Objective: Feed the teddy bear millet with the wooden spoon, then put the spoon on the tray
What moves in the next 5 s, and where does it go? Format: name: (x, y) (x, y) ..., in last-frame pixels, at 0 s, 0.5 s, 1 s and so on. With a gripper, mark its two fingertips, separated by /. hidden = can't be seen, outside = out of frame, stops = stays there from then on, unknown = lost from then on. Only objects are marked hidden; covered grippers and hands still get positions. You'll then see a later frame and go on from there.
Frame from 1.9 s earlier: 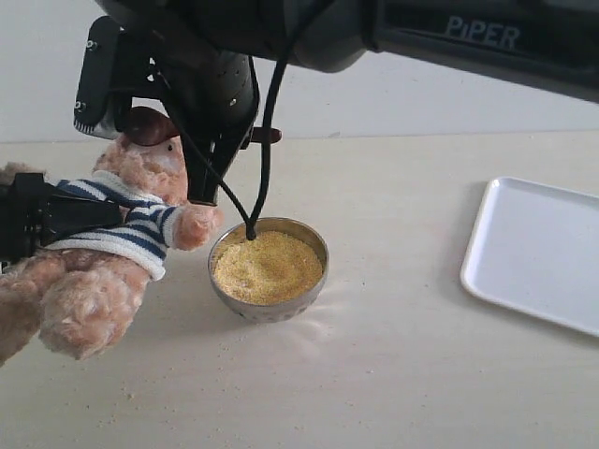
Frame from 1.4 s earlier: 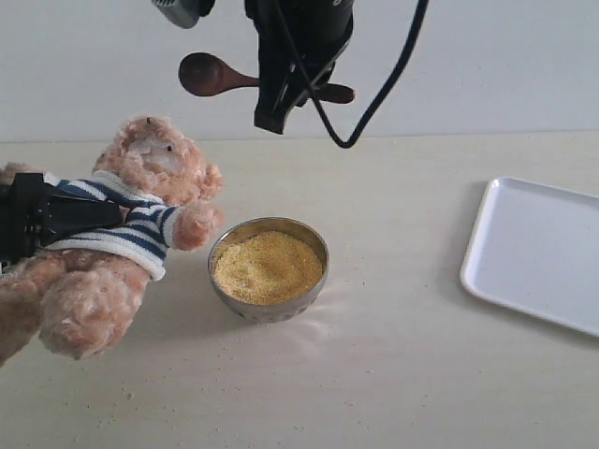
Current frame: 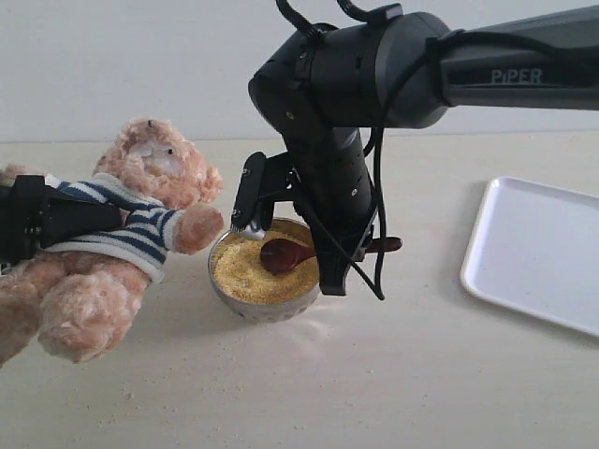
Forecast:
dark wooden spoon: (324, 251) (320, 252) (316, 254) (304, 245) (305, 260) (282, 223) (253, 173) (225, 123) (210, 130) (206, 140) (209, 152)
robot's right gripper: (353, 258)/(354, 245) (337, 265)/(339, 252) (341, 264)/(344, 251) (330, 251)/(333, 239) (324, 276)/(327, 264) (323, 242)/(329, 232) (304, 206)/(310, 196) (250, 148)/(259, 140) (237, 152)/(247, 145) (220, 174)/(229, 166) (234, 180)/(243, 171)

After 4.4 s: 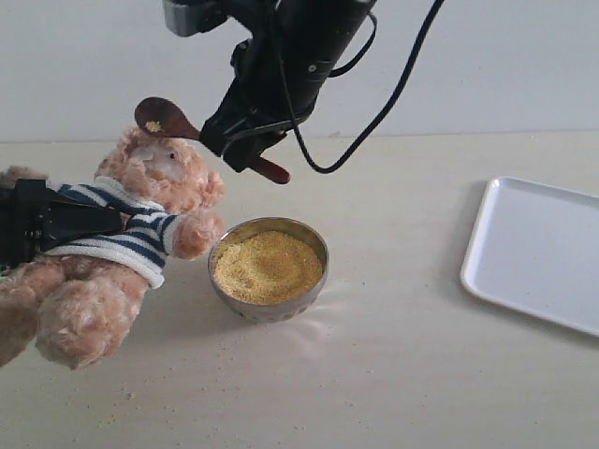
dark wooden spoon: (205, 138) (210, 149) (206, 160) (201, 156) (201, 155) (200, 154) (203, 125) (253, 88) (375, 123) (503, 164) (496, 182)
teddy bear in striped sweater: (101, 247) (101, 247) (101, 247) (101, 247) (101, 247) (101, 248) (101, 249) (101, 251) (101, 251) (100, 232) (101, 213)
robot's left gripper: (118, 237)/(130, 219) (118, 237)/(130, 219) (118, 237)/(129, 219) (118, 237)/(129, 219) (118, 237)/(129, 219) (118, 238)/(130, 220) (118, 238)/(130, 221) (118, 239)/(130, 222) (118, 240)/(130, 223) (118, 225)/(128, 206) (115, 205)/(125, 187)
robot's right gripper: (229, 164)/(238, 157) (235, 173)/(244, 164) (233, 187)/(240, 175) (236, 181)/(242, 168) (243, 175)/(249, 162) (229, 168)/(234, 154) (232, 153)/(239, 139) (281, 128)/(292, 119) (338, 115)/(350, 109) (508, 204)/(522, 200) (500, 223)/(514, 221)

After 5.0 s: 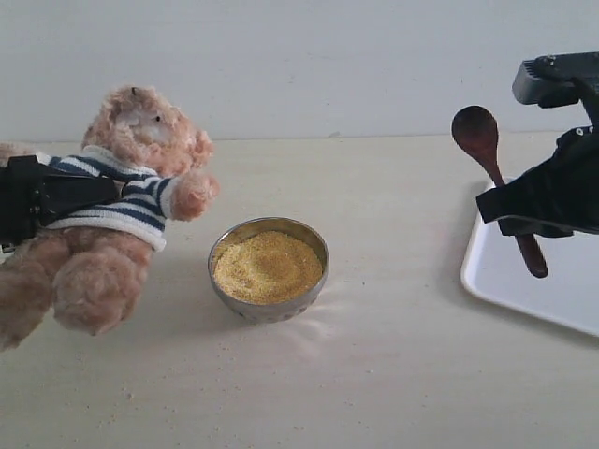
dark wooden spoon: (496, 182) (491, 196) (489, 195) (483, 195) (482, 196) (481, 196) (479, 195) (478, 200) (474, 199) (472, 198) (469, 196)
teddy bear in striped sweater: (101, 213) (106, 246) (115, 283) (111, 283) (108, 289) (98, 286) (108, 292) (102, 288) (109, 292) stops
robot's left gripper: (115, 205)/(125, 187) (113, 224)/(128, 211) (124, 269)/(152, 251) (124, 263)/(159, 235) (83, 264)/(116, 230) (71, 255)/(79, 244) (73, 253)/(85, 219) (43, 261)/(50, 228) outside outside outside
robot's right gripper: (500, 223)/(514, 221) (494, 235)/(508, 233) (490, 234)/(504, 233) (484, 233)/(498, 232) (484, 235)/(498, 233) (483, 235)/(497, 233) (481, 234)/(495, 233) (481, 239)/(495, 238) (476, 237)/(490, 236) (472, 236)/(486, 234) (469, 237)/(483, 236)

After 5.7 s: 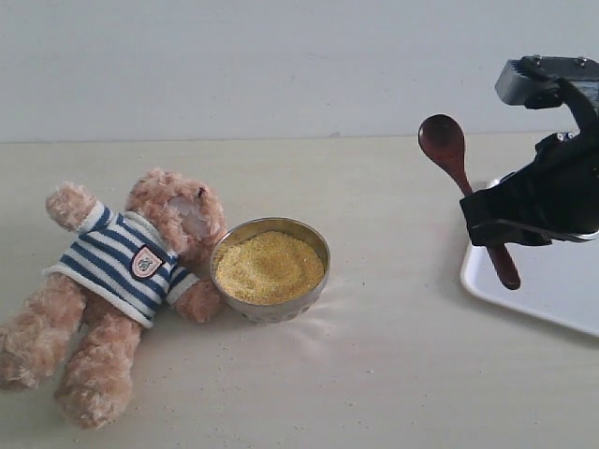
dark wooden spoon: (466, 193) (483, 172) (500, 151) (518, 148) (544, 219) (546, 227) (548, 237) (549, 239) (552, 239) (551, 248) (551, 248)
robot's right gripper: (469, 232)/(483, 230) (474, 239)/(487, 237) (474, 237)/(487, 235) (515, 175)/(529, 177) (536, 245)/(548, 246) (537, 250)/(553, 251) (542, 251)/(559, 251) (545, 258)/(561, 258) (549, 258)/(566, 258) (538, 260)/(578, 259) outside

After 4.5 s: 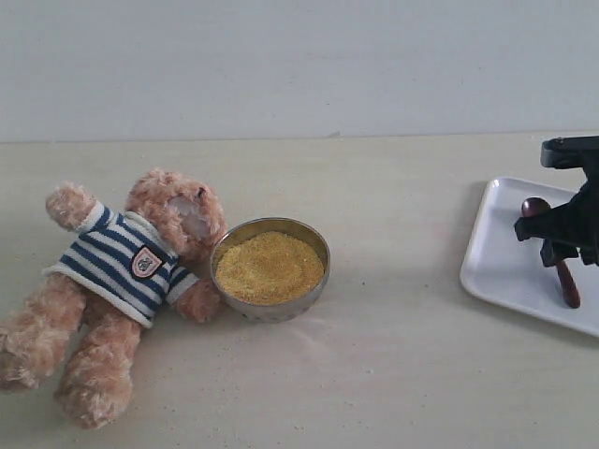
robot's right gripper: (538, 260)/(578, 259) outside outside outside outside outside stops

